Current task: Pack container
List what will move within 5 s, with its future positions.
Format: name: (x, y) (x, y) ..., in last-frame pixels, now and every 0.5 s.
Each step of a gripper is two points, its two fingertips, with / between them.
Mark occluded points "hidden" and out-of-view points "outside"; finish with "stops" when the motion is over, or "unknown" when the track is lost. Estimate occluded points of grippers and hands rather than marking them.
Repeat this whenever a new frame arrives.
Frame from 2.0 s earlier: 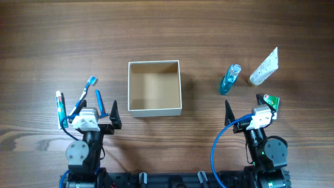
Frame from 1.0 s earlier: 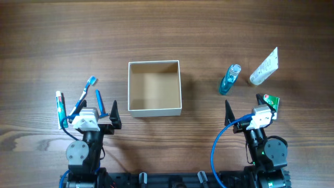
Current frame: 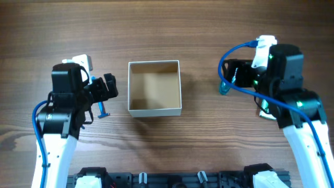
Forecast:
blue mouthwash bottle: (230, 80) (230, 80) (230, 80) (230, 80) (213, 79) (150, 68) (146, 74) (144, 78) stops
robot's left gripper: (86, 84)/(114, 79) (90, 85)/(117, 79) (90, 85)/(117, 79) (90, 85)/(117, 79) (75, 91)/(102, 81) (55, 107)/(82, 93) stops
robot's right gripper: (224, 62)/(252, 62) (219, 67)/(243, 76) (227, 70)/(244, 77) (231, 74)/(239, 77) (214, 61)/(224, 61) (148, 72)/(157, 69) (142, 74)/(150, 72) (133, 77)/(154, 71) (240, 38)/(272, 46) (258, 58)/(285, 68) (260, 65)/(274, 70)

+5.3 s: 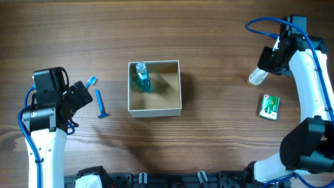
white lotion tube: (264, 68) (226, 40) (166, 57) (163, 66) stops
green soap box: (270, 107) (270, 107) (270, 107) (270, 107) (270, 107) (270, 107) (270, 107) (268, 107) (224, 101) (166, 92) (163, 95)
robot's right gripper: (266, 67)/(268, 68) (223, 47)/(226, 46) (165, 63)/(168, 62) (158, 69)/(174, 67) (210, 40)/(236, 44) (265, 82)/(287, 102) (264, 98)/(283, 114) (264, 105)/(274, 111) (222, 70)/(234, 66) (161, 95)/(166, 84) (173, 83)/(198, 65)

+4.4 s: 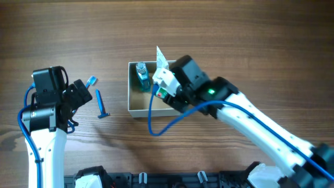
green soap box: (166, 92) (163, 94) (160, 97) stops
blue razor: (101, 104) (101, 104) (101, 104) (101, 104) (103, 103) (105, 98) (106, 92) hidden hidden (159, 107) (159, 107)
robot's left gripper: (54, 105)/(81, 90) (54, 105)/(81, 90) (86, 102)/(111, 93) (96, 108)/(118, 101) (102, 104)/(111, 101) (104, 104)/(108, 103) (109, 90)/(109, 90) (160, 95)/(161, 96) (148, 78)/(161, 102) (61, 80)/(90, 81) (76, 96)/(98, 94)
robot's right gripper: (165, 99)/(171, 87) (157, 95)/(173, 72) (234, 70)/(261, 78) (229, 75)/(255, 83) (226, 80)/(252, 87) (225, 84)/(251, 91) stops

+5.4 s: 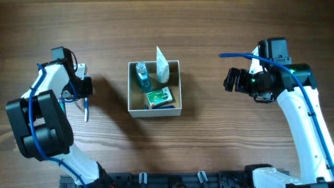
blue and white toothbrush: (86, 98) (95, 67) (158, 91) (153, 97) stops
teal toothpaste tube: (62, 110) (62, 110) (62, 110) (62, 110) (62, 110) (62, 110) (63, 109) (81, 90) (124, 83) (158, 100) (160, 105)
robot's left gripper: (87, 95)/(88, 95) (96, 64)/(96, 64) (164, 92)/(164, 92) (148, 80)/(161, 103) (35, 80)/(66, 73) (50, 109)/(72, 97) (60, 109)/(69, 104) (67, 102)/(68, 101) (139, 76)/(140, 76) (153, 83)/(165, 103) (77, 56)/(107, 59)
robot's right gripper: (225, 83)/(251, 89) (225, 83)/(251, 89) (225, 81)/(251, 87) (227, 81)/(253, 87) (227, 82)/(253, 87) (227, 82)/(253, 87) (227, 82)/(253, 87) (227, 82)/(253, 87) (227, 80)/(253, 85) (227, 80)/(253, 84) (229, 48)/(258, 47)

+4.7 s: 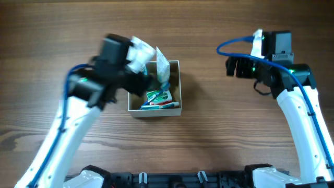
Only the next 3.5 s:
robot's left gripper: (130, 62)/(152, 81) (74, 72)/(104, 74) (77, 109)/(108, 109) (78, 110)/(108, 109) (78, 110)/(108, 109) (78, 111)/(108, 110) (86, 98)/(115, 101) (88, 98)/(117, 102)
robot's right gripper: (228, 64)/(254, 67) (240, 54)/(272, 53) (240, 97)/(270, 96) (237, 101)/(268, 93) (227, 101)/(256, 93) stops

